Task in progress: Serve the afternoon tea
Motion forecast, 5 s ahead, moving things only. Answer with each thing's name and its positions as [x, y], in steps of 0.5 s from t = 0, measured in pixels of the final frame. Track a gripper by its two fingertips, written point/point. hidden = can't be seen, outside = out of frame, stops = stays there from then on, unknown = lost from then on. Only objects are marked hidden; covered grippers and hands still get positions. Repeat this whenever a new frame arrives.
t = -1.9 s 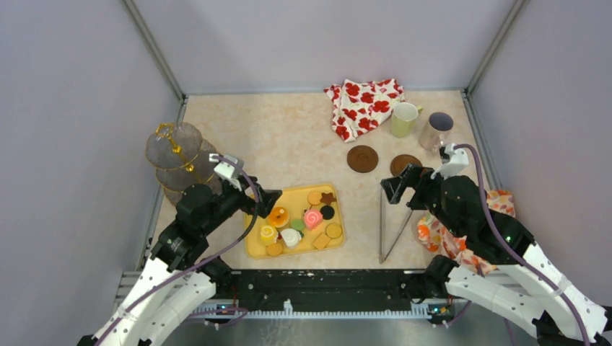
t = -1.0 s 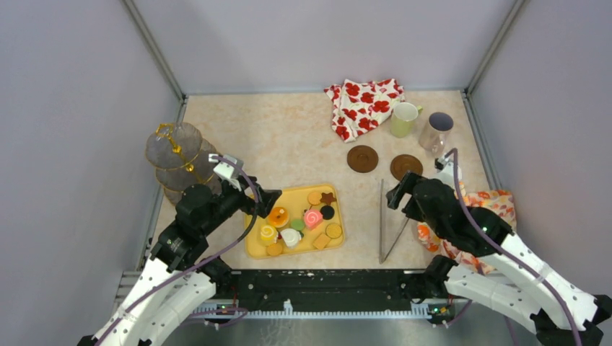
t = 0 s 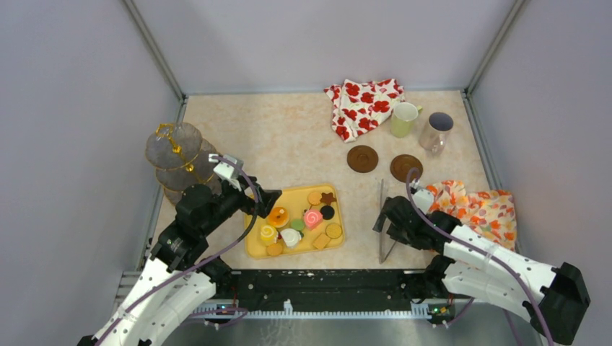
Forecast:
metal tongs: [390, 221] [390, 221] [390, 221] [388, 220] [388, 222] [389, 218] [380, 211] [367, 205] [354, 201] [340, 210] [331, 226]
robot's left gripper: [257, 178]/[281, 190] [257, 178]/[281, 190] [257, 178]/[281, 190] [257, 178]/[281, 191] [257, 178]/[281, 191] [257, 178]/[281, 191] [257, 178]/[281, 191] [256, 178]/[281, 191] [250, 176]/[276, 186] [243, 175]/[270, 183] [241, 174]/[269, 182]
robot's right gripper: [377, 225]/[403, 236] [376, 230]/[400, 239] [378, 231]/[400, 238] [377, 228]/[400, 233] [378, 229]/[398, 233] [381, 225]/[399, 229] [380, 215]/[398, 218] [371, 210]/[388, 210] [355, 209]/[366, 206] [345, 224]/[354, 218] [337, 237]/[347, 228]

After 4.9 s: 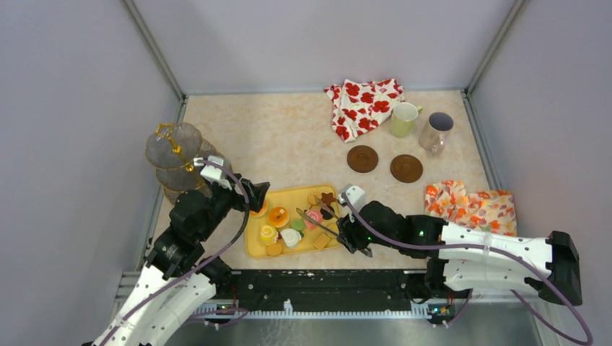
metal tongs: [331, 226] [330, 229] [332, 231] [335, 224] [314, 203] [253, 164] [219, 157] [199, 157] [206, 163] stops
pink swirl cake roll: [313, 218] [313, 218] [314, 216] [315, 205] [294, 178] [229, 134] [194, 129] [174, 130] [183, 135] stops
robot's left gripper: [241, 174]/[269, 182] [241, 174]/[269, 182] [241, 174]/[269, 182] [241, 174]/[268, 181] [198, 149]/[231, 157] [171, 154]/[207, 163] [154, 159]/[189, 170] [150, 164]/[184, 175] [154, 164]/[189, 174] [157, 164]/[191, 174] [160, 164]/[194, 174]
robot's right gripper: [338, 237]/[347, 228] [339, 242]/[349, 233] [340, 244]/[348, 236] [345, 238]/[352, 231] [320, 214]/[328, 209] [259, 177]/[267, 171] [213, 166]/[221, 159] [212, 173]/[220, 166] [221, 182]/[228, 176] [226, 179]/[233, 172] [226, 176]/[234, 169]

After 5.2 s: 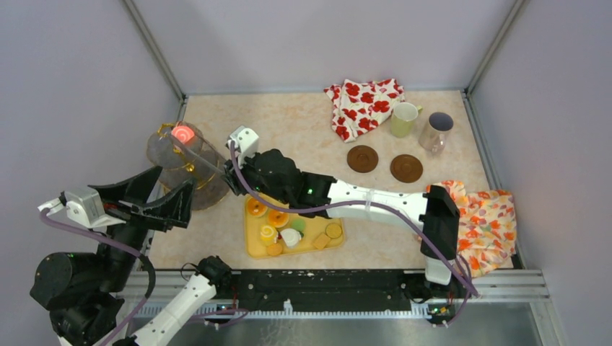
metal tongs: [208, 162] [208, 167] [217, 167] [246, 167] [294, 196] [307, 225] stops
pink swirl cake roll: [183, 136] [187, 145] [192, 152] stops
robot's left gripper: [162, 164]/[195, 174] [164, 164]/[197, 174] [166, 164]/[199, 173] [171, 163]/[204, 173] [204, 170]/[235, 178] [211, 182]/[241, 188] [209, 181]/[240, 187] [208, 180]/[239, 186] [205, 179]/[237, 185] [206, 177]/[237, 183] [199, 171]/[232, 177]
robot's right gripper: [221, 174]/[229, 167] [221, 179]/[230, 171] [220, 179]/[230, 170] [249, 176]/[260, 167] [306, 212]/[316, 204] [312, 237]/[320, 229] stops

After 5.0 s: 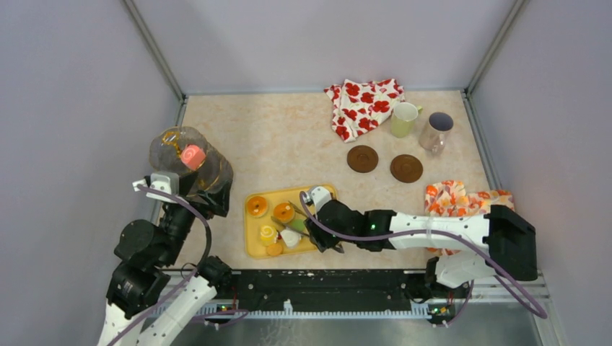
metal tongs: [305, 227] [304, 226] [298, 219] [278, 198] [241, 187] [204, 182] [192, 180] [193, 182] [194, 182] [194, 179] [209, 177]
orange glazed pastry: [283, 212] [284, 212] [275, 202] [253, 178] [212, 165] [172, 158] [162, 159] [164, 161] [167, 161] stops
robot's left gripper: [198, 170]/[231, 177] [189, 164]/[223, 170] [185, 158]/[220, 164] [185, 158]/[219, 165] [176, 153]/[211, 161] [172, 153]/[206, 162] stops
robot's right gripper: [312, 238]/[321, 229] [310, 237]/[320, 228] [305, 229]/[313, 222] [288, 209]/[295, 203] [249, 194]/[256, 187] [218, 194]/[226, 186] [202, 194]/[209, 186] [206, 195]/[215, 185] [204, 195]/[214, 184] [204, 193]/[215, 182] [212, 181]/[223, 170]

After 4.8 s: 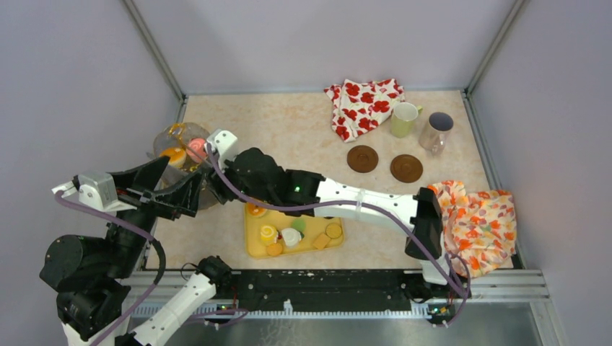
metal tongs: [194, 175] [238, 182] [281, 202] [284, 213] [281, 218] [277, 218] [278, 217] [278, 216] [268, 202] [249, 187] [237, 182]
pink swirl cake roll: [198, 149] [192, 155] [195, 154] [192, 155] [193, 154] [195, 153] [194, 154] [193, 155] [193, 154] [184, 150] [180, 147]
orange glazed pastry: [172, 158] [170, 167] [173, 163] [172, 164] [172, 164] [173, 163] [172, 164] [171, 164] [172, 164] [163, 162] [159, 159]
orange glazed pastry: [256, 205] [256, 205] [256, 205] [256, 205] [256, 205] [255, 205] [255, 203] [255, 201] [243, 183] [221, 163] [209, 157]
robot's left gripper: [170, 154]/[204, 164] [175, 152]/[210, 163] [203, 162]/[235, 172] [210, 164]/[240, 174] [203, 160]/[234, 170] [202, 160]/[234, 170] [203, 160]/[234, 170] [203, 160]/[234, 170] [203, 160]/[234, 170] [200, 159]/[232, 169] [198, 158]/[229, 169]
robot's right gripper: [206, 185]/[216, 174] [241, 192]/[251, 181] [291, 218]/[301, 208] [294, 230]/[304, 221] [287, 230]/[297, 221] [284, 231]/[294, 221] [284, 231]/[294, 222] [286, 230]/[294, 223] [281, 216]/[289, 209] [248, 192]/[256, 185] [247, 194]/[256, 187]

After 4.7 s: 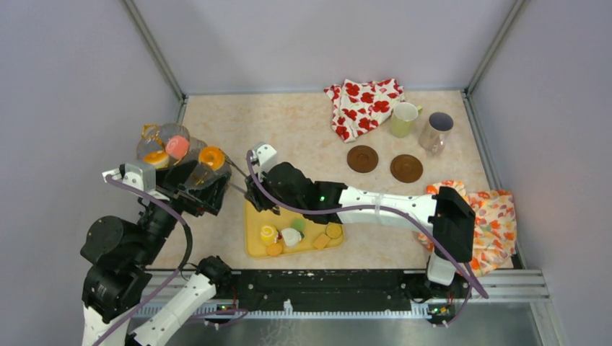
metal tongs: [239, 184] [235, 181] [231, 179] [228, 177] [228, 176] [234, 177] [246, 180] [279, 198] [309, 222] [319, 235] [320, 241]
pink swirl cake roll: [177, 147] [183, 147] [190, 147] [196, 146] stops
orange glazed pastry: [156, 160] [163, 159] [169, 159] [176, 159] [175, 163] stops
robot's left gripper: [198, 158]/[229, 169] [198, 158]/[229, 169] [198, 158]/[229, 169] [198, 158]/[229, 169] [197, 158]/[229, 169] [197, 158]/[229, 169] [201, 159]/[233, 170] [219, 166]/[249, 175] [227, 178]/[255, 188] stops
robot's right gripper: [247, 194]/[255, 187] [246, 194]/[255, 188] [240, 195]/[249, 188] [232, 188]/[241, 181] [231, 187]/[241, 179] [231, 185]/[242, 177] [248, 190]/[258, 181] [287, 209]/[297, 201] [322, 235]/[331, 227] [328, 245]/[337, 237] [329, 253]/[337, 244]

